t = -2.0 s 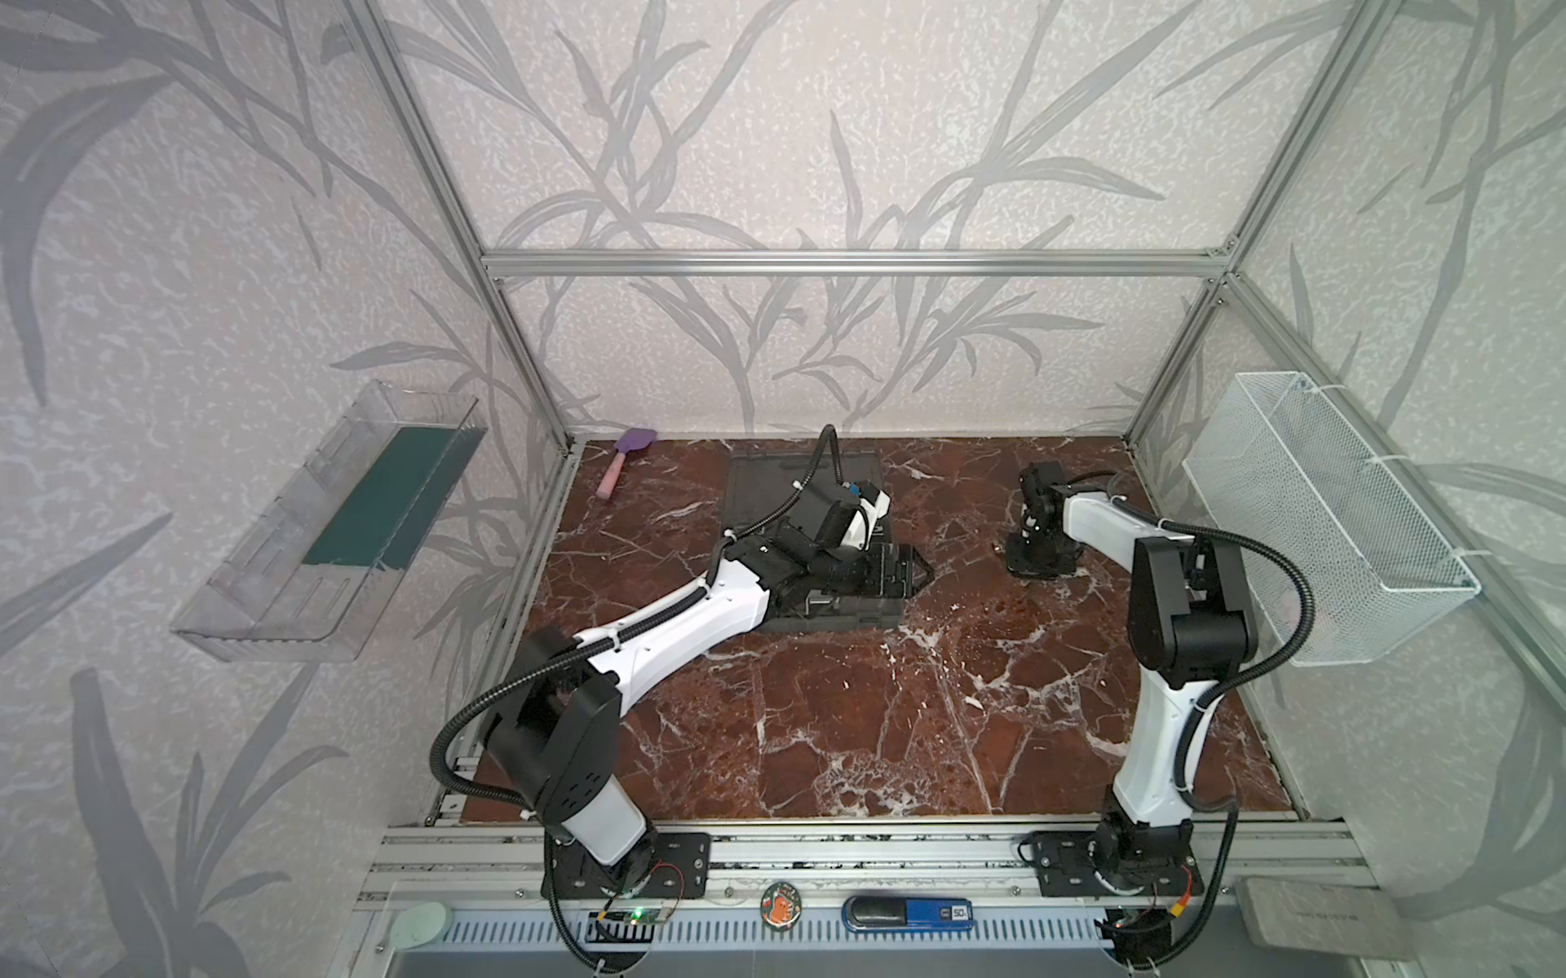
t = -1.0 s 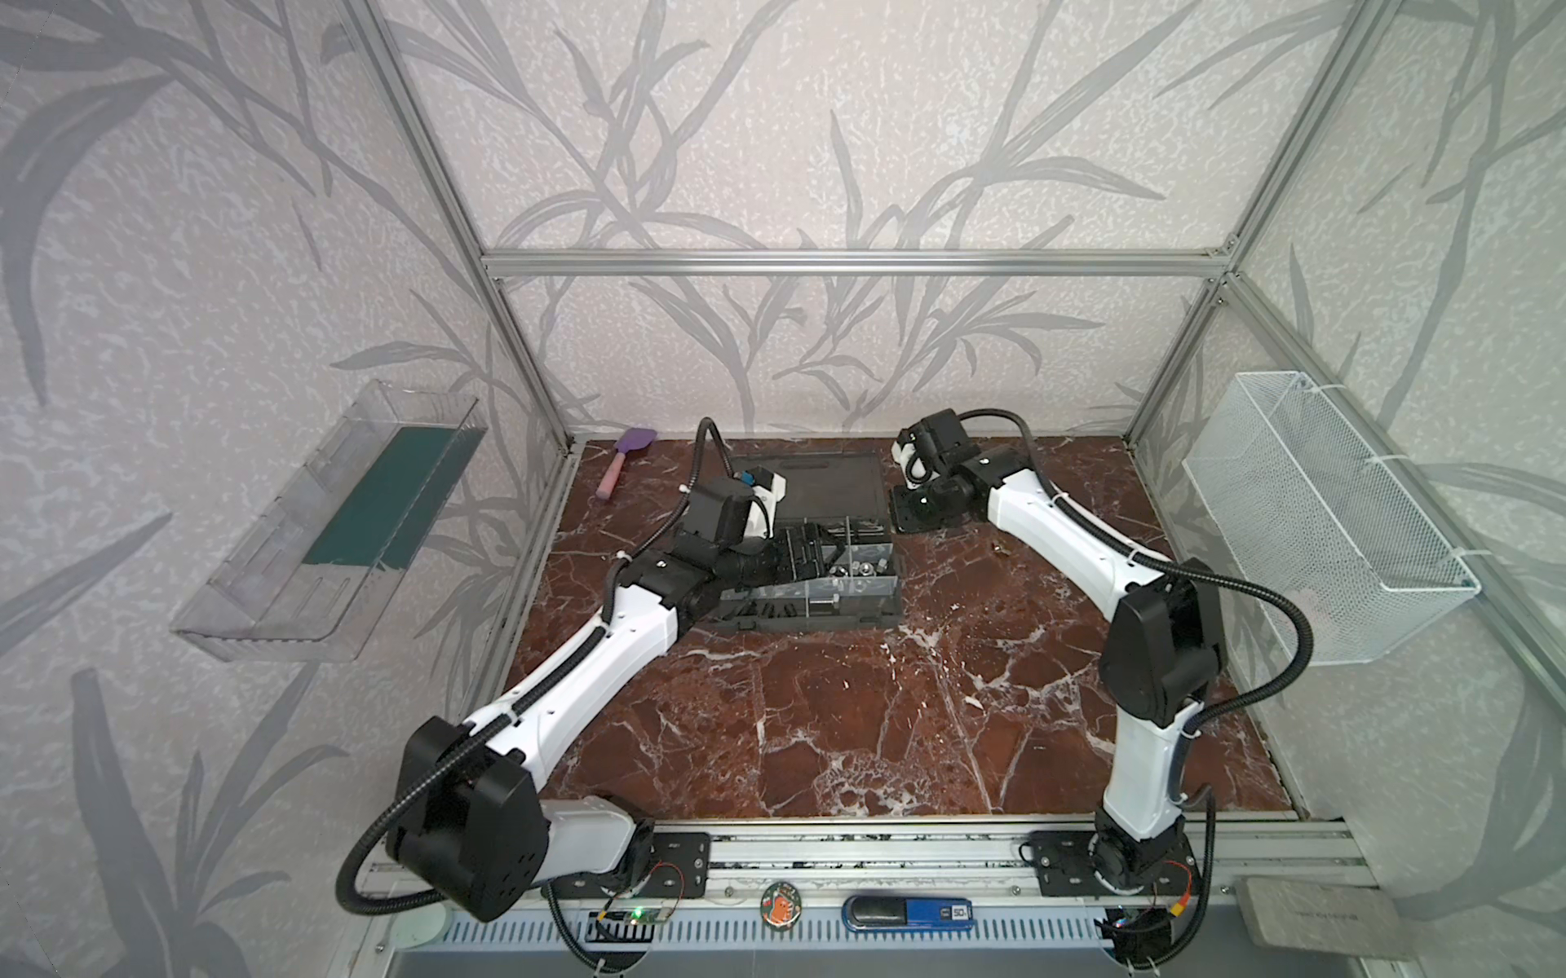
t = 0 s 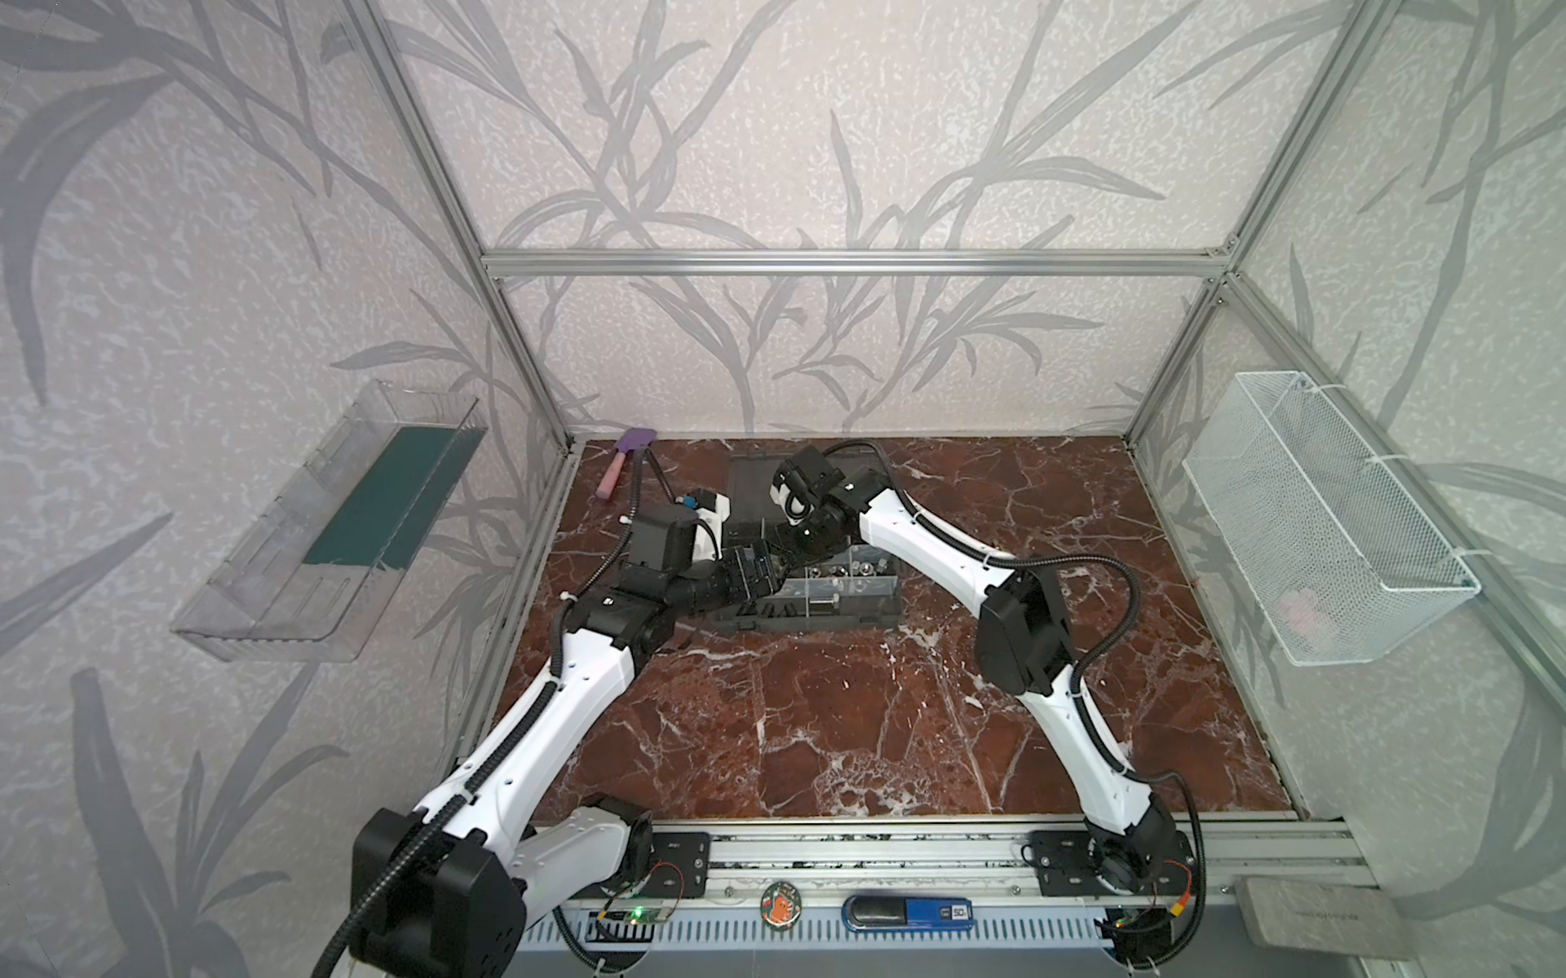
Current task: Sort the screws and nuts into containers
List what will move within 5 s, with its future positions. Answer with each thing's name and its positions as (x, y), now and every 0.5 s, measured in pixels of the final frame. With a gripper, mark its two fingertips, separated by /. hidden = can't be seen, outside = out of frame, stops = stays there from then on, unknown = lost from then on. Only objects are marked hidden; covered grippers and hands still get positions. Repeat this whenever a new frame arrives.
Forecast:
robot's left gripper: (743, 575)/(792, 560) (749, 572)/(796, 556) (815, 567)/(865, 559) (865, 557)/(916, 552) (871, 557)/(922, 552) (870, 556)/(920, 551) (869, 553)/(919, 548) (852, 551)/(903, 545) (804, 550)/(855, 540) (748, 556)/(797, 538) (725, 570)/(771, 546)
robot's right gripper: (780, 561)/(793, 558) (833, 534)/(849, 531) (972, 532)/(991, 535) (996, 548)/(1015, 552) (992, 539)/(1009, 542) (989, 548)/(1001, 550) (989, 548)/(995, 549) (960, 541)/(965, 542) (888, 534)/(894, 534) (803, 545)/(808, 545) (773, 566)/(778, 565)

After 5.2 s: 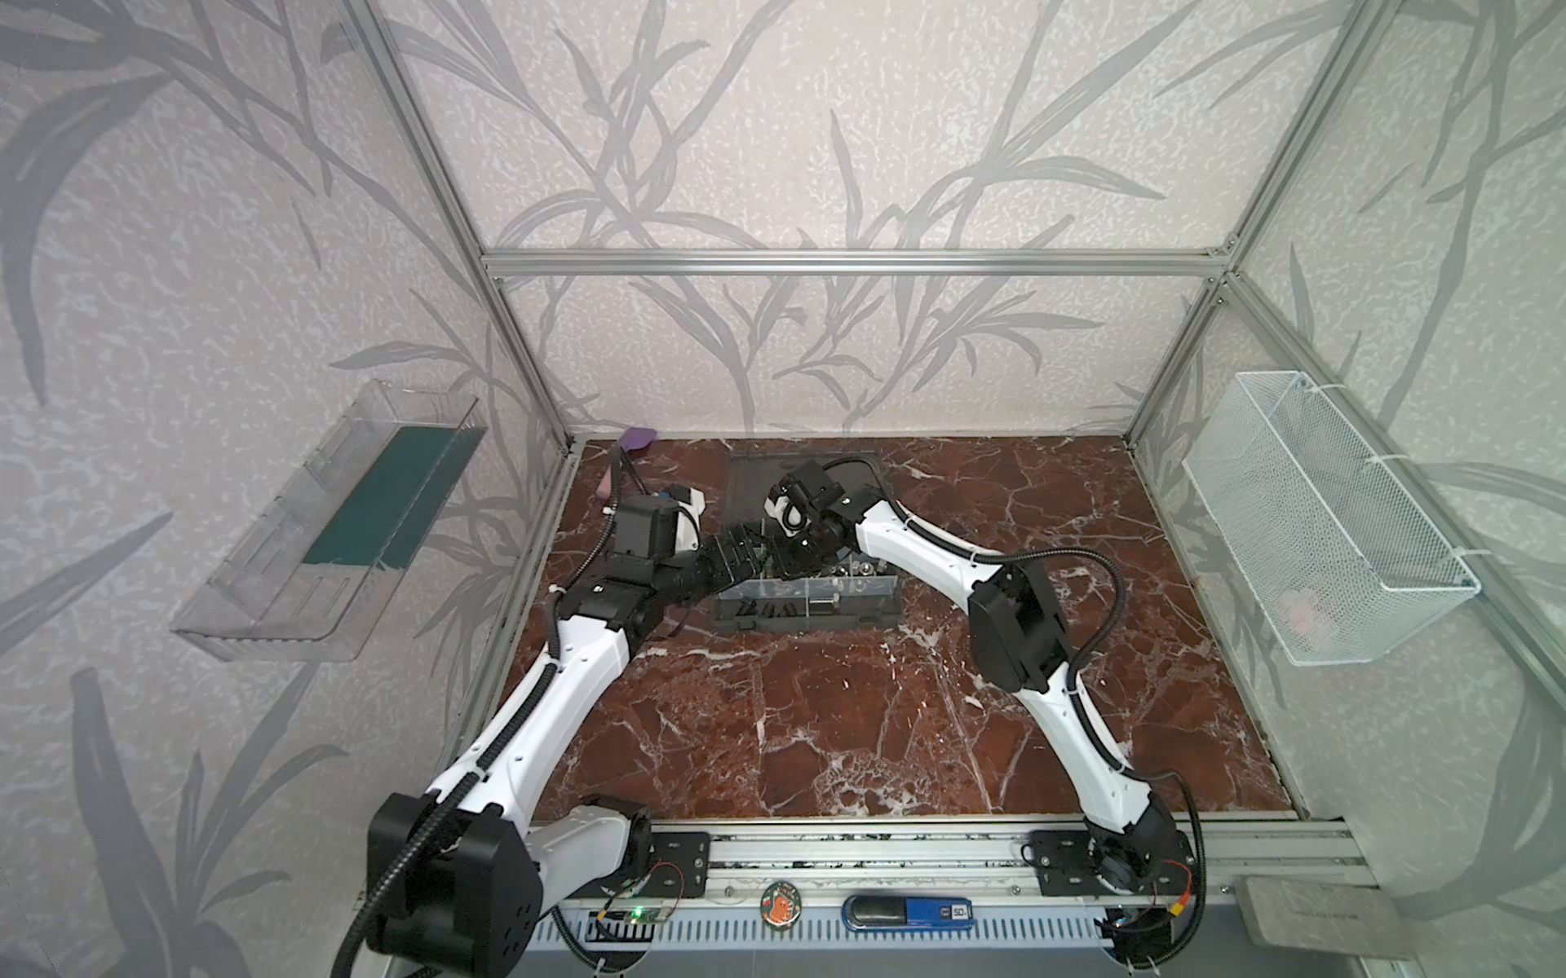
robot's left gripper: (724, 570)/(770, 545) (725, 569)/(770, 544) (720, 570)/(766, 544) (646, 553)/(701, 523) (582, 574)/(641, 541) (566, 594)/(626, 569) (574, 583)/(632, 559) (608, 585)/(667, 572) (604, 572)/(664, 558) stops
robot's right gripper: (773, 573)/(779, 572) (774, 574)/(787, 571) (782, 563)/(800, 557) (915, 510)/(969, 510) (1040, 557)/(1096, 581) (1055, 578)/(1115, 594) (1038, 567)/(1098, 576) (1013, 582)/(1073, 579) (1012, 564)/(1072, 562) stops

